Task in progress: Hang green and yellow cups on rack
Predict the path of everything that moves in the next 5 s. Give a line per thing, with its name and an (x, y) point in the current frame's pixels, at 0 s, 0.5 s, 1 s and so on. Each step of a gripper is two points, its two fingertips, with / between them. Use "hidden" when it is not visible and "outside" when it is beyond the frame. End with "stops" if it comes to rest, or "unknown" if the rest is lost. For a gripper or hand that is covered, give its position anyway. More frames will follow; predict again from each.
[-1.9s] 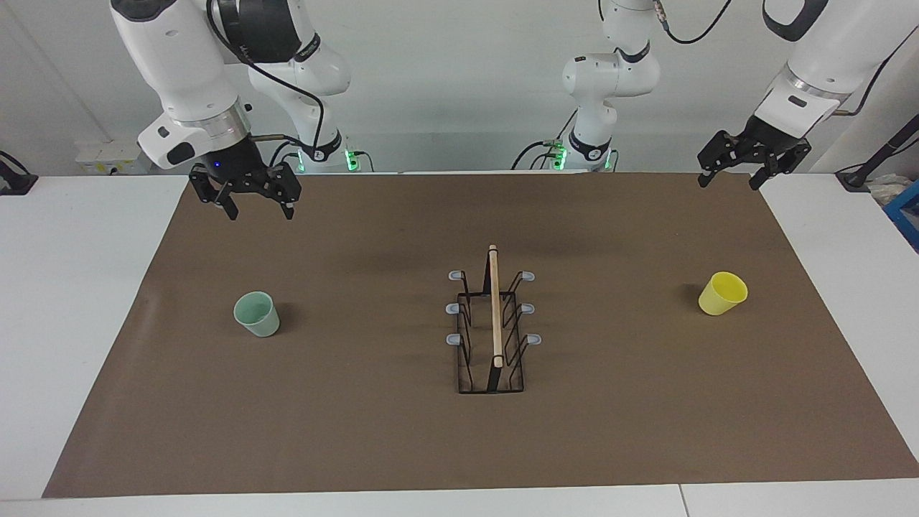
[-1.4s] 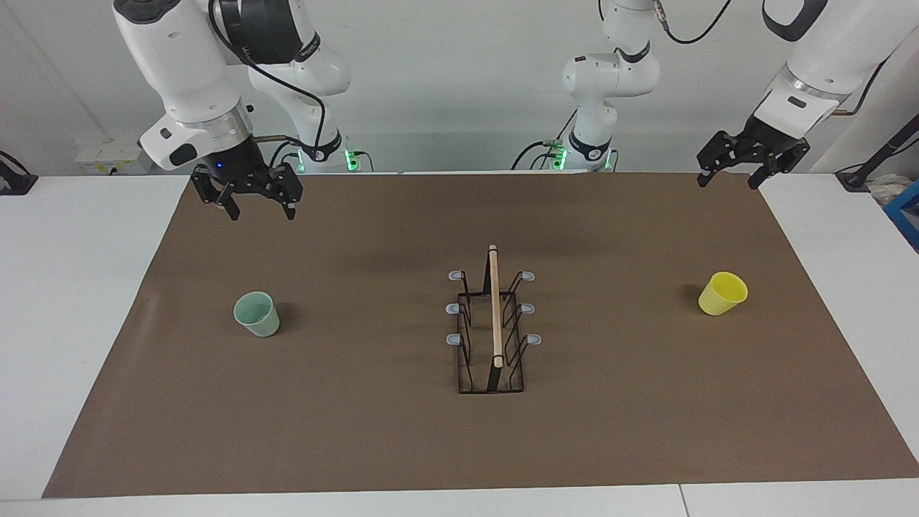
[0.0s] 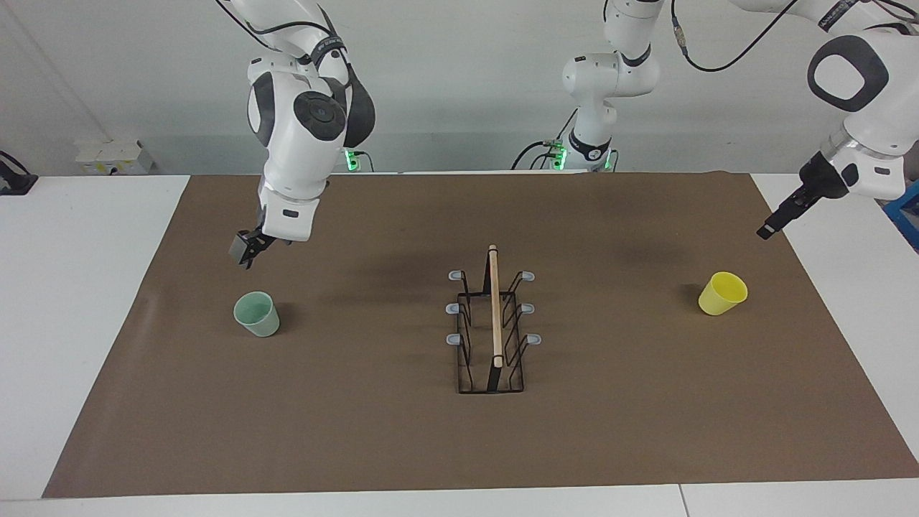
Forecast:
robot's left gripper: (765, 235)/(787, 215) (764, 257)/(767, 228) (779, 307)/(762, 273) (765, 322)/(738, 292) (742, 316)/(714, 287) (738, 313)/(708, 285) (732, 317)/(703, 288) (730, 317)/(701, 288) (720, 319)/(694, 290) (713, 322)/(695, 298) (728, 326)/(711, 305)
robot's right gripper: (245, 264)/(284, 243) (241, 272)/(260, 240) (250, 279)/(260, 245) (276, 299)/(281, 265) (289, 311)/(294, 280) (290, 320)/(290, 291) (272, 329)/(270, 301) (268, 335)/(262, 308) (264, 339)/(255, 313) stops

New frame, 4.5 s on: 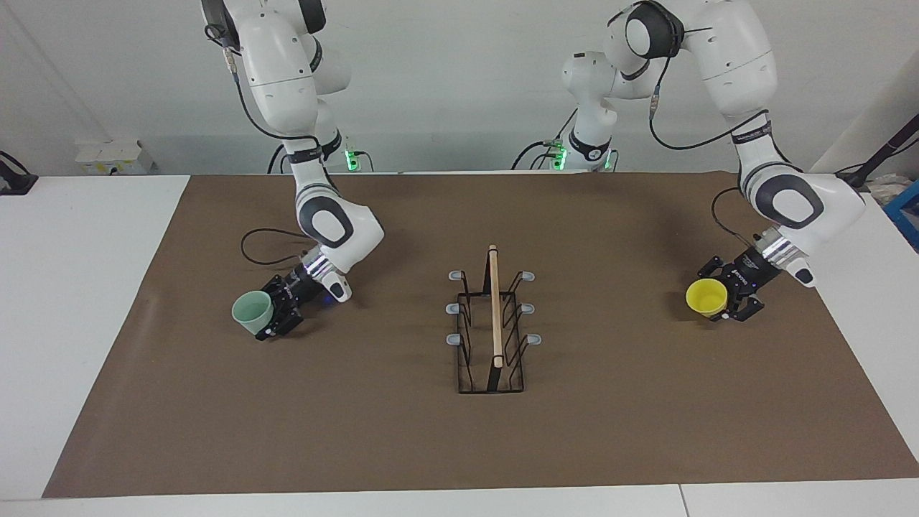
green cup: (256, 313) (259, 309) (267, 301) (287, 285) (314, 269) (345, 253) (372, 237) (377, 227) (360, 212) (348, 200) (386, 210)
yellow cup: (708, 297) (725, 298) (741, 293) (748, 289) (757, 290) (766, 293) (751, 290) (730, 293) (689, 297) (627, 291) (590, 287)
robot's left gripper: (713, 321)/(695, 299) (730, 326)/(713, 305) (751, 318)/(739, 297) (749, 315)/(745, 294) (761, 315)/(762, 294) (768, 320)/(773, 301) (746, 311)/(759, 295) (731, 314)/(749, 301) (690, 317)/(714, 309) (616, 308)/(643, 306) (564, 299)/(591, 300)
robot's right gripper: (259, 339)/(251, 318) (259, 336)/(255, 318) (262, 327)/(266, 308) (282, 310)/(292, 290) (314, 290)/(329, 271) (344, 273)/(364, 253) (380, 258)/(399, 235) (383, 251)/(397, 223) (376, 235)/(387, 204) (362, 215)/(372, 185) (397, 226)/(407, 196)

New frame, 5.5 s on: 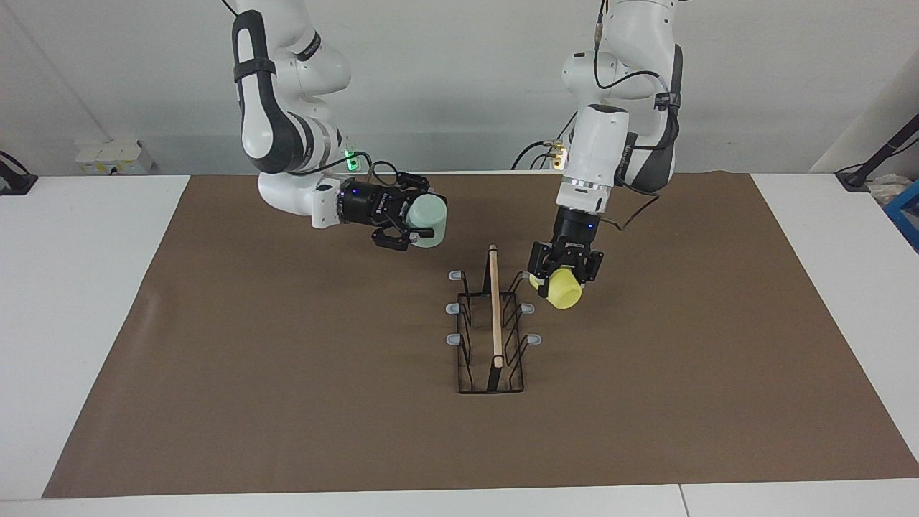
green cup: (425, 221) (439, 240) (452, 263) (457, 266) (460, 269) (459, 276) (455, 284) stops
yellow cup: (559, 284) (540, 283) (531, 267) (527, 282) stops
robot's left gripper: (544, 299)/(570, 301) (526, 297)/(552, 298) (518, 284)/(543, 284) (510, 278)/(547, 276) (535, 271)/(577, 266) (595, 258)/(642, 258) (659, 226)/(709, 233) (687, 207)/(737, 215) (688, 199)/(738, 207) stops
robot's right gripper: (437, 233)/(447, 203) (449, 251)/(462, 223) (463, 275)/(474, 247) (466, 281)/(477, 254) (470, 280)/(480, 254) (465, 285)/(479, 254) (461, 288)/(477, 251) (459, 274)/(475, 235) (404, 269)/(416, 230) (370, 249)/(379, 209) (330, 225)/(339, 183)

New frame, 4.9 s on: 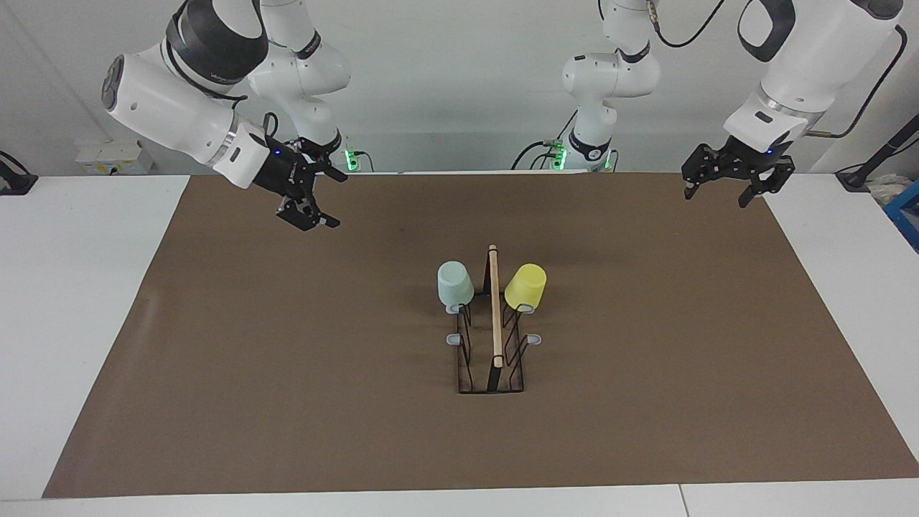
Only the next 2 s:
robot's right gripper: (337, 224)/(344, 182) (305, 233)/(324, 192) (273, 229)/(313, 203) (262, 230)/(304, 210) (248, 236)/(295, 224)

